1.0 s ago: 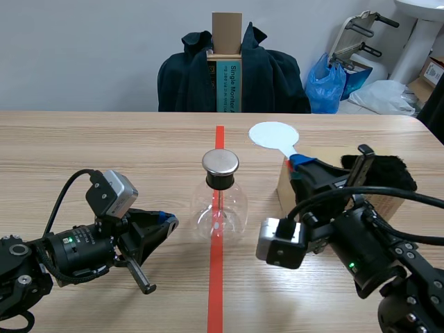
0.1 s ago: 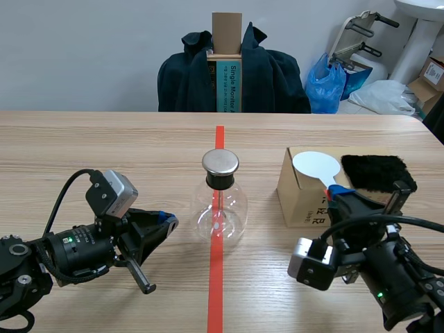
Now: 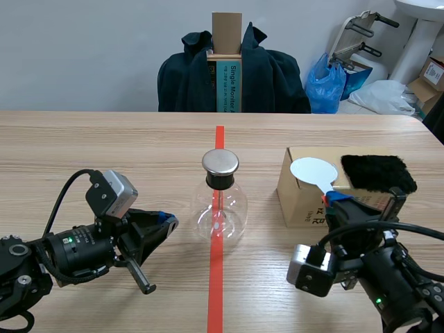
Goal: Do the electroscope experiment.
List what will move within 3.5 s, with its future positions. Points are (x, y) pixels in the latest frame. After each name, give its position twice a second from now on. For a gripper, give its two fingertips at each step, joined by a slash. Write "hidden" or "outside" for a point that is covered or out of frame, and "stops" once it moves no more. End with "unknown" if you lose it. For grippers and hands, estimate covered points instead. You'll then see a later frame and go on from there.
robot's left gripper: (174, 221)/(174, 221) (170, 226)/(170, 226) (57, 232)/(82, 302) (22, 229)/outside (22, 208)/(53, 303) (26, 222)/(57, 315) (24, 215)/(58, 305) (20, 210)/(55, 299)
robot's right gripper: (330, 195)/(330, 194) (328, 198)/(341, 173) (335, 207)/(366, 158) (372, 222)/outside (402, 107)/outside (385, 102)/outside (388, 137)/outside (389, 148)/outside

